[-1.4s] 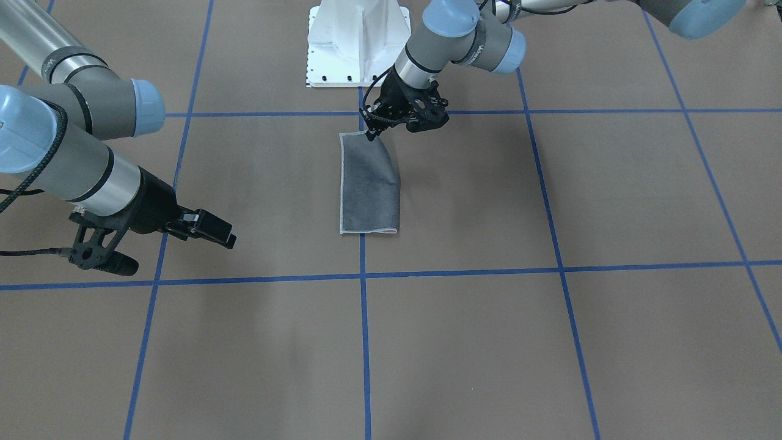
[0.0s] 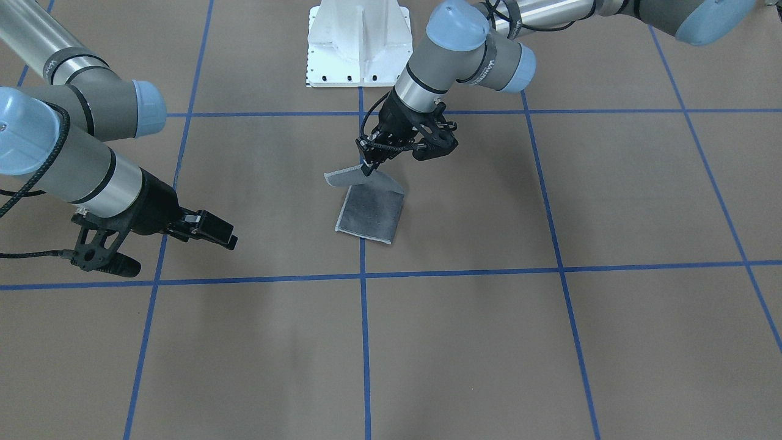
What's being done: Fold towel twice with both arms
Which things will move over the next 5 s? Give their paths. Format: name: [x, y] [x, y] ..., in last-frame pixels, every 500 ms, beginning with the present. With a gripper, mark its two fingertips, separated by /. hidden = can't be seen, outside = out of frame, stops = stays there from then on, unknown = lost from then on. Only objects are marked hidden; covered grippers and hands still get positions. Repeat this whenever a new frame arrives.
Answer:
grey and pink towel: [369, 204] [369, 207] [370, 210] [370, 214] [369, 220] stops
robot's left gripper: [365, 174]/[365, 174] [370, 196]/[370, 197] [374, 206]/[374, 206] [375, 215]/[374, 215] [371, 232]/[369, 233] [389, 236]/[369, 252] [394, 236]/[369, 257] [431, 247]/[405, 271] [498, 251]/[474, 275] [510, 253]/[485, 275] [512, 254]/[487, 276]
robot's right gripper: [234, 244]/[191, 238] [233, 245]/[191, 238] [233, 245]/[191, 239] [232, 247]/[190, 240] [233, 247]/[190, 240] [233, 248]/[191, 241] [236, 249]/[194, 242] [285, 229]/[241, 227] [344, 223]/[302, 230] [362, 222]/[325, 238] [360, 222]/[330, 239]

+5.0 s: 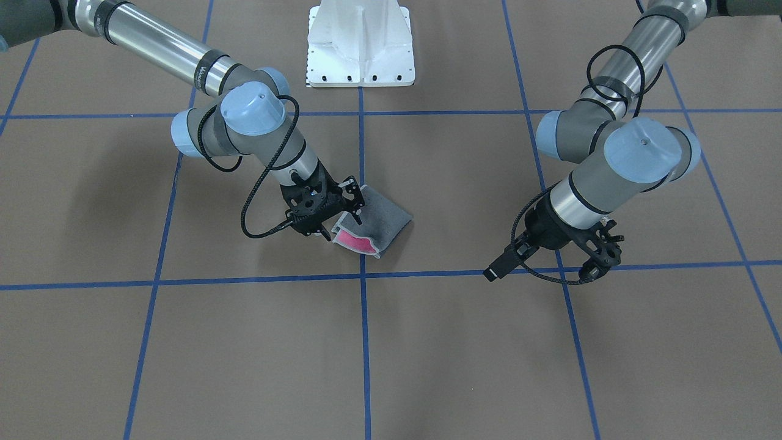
grey and pink towel: [371, 221] [371, 221] [371, 221] [372, 222] [372, 224] [369, 228] [364, 233] stops
robot's left gripper: [512, 254]/[487, 276] [513, 254]/[489, 277] [513, 255]/[489, 277] [513, 255]/[489, 277] [513, 255]/[488, 277] [512, 254]/[487, 277] [511, 254]/[487, 277] [511, 255]/[487, 277] [537, 263]/[511, 284] [674, 279]/[639, 288] outside/[765, 265]
robot's right gripper: [360, 222]/[330, 239] [355, 228]/[336, 239] [353, 229]/[341, 235] [351, 228]/[343, 233] [346, 233]/[345, 234] [338, 244]/[337, 244] [335, 249]/[334, 249] [337, 261]/[314, 270] [285, 285]/[235, 303] [147, 313]/[84, 333] outside

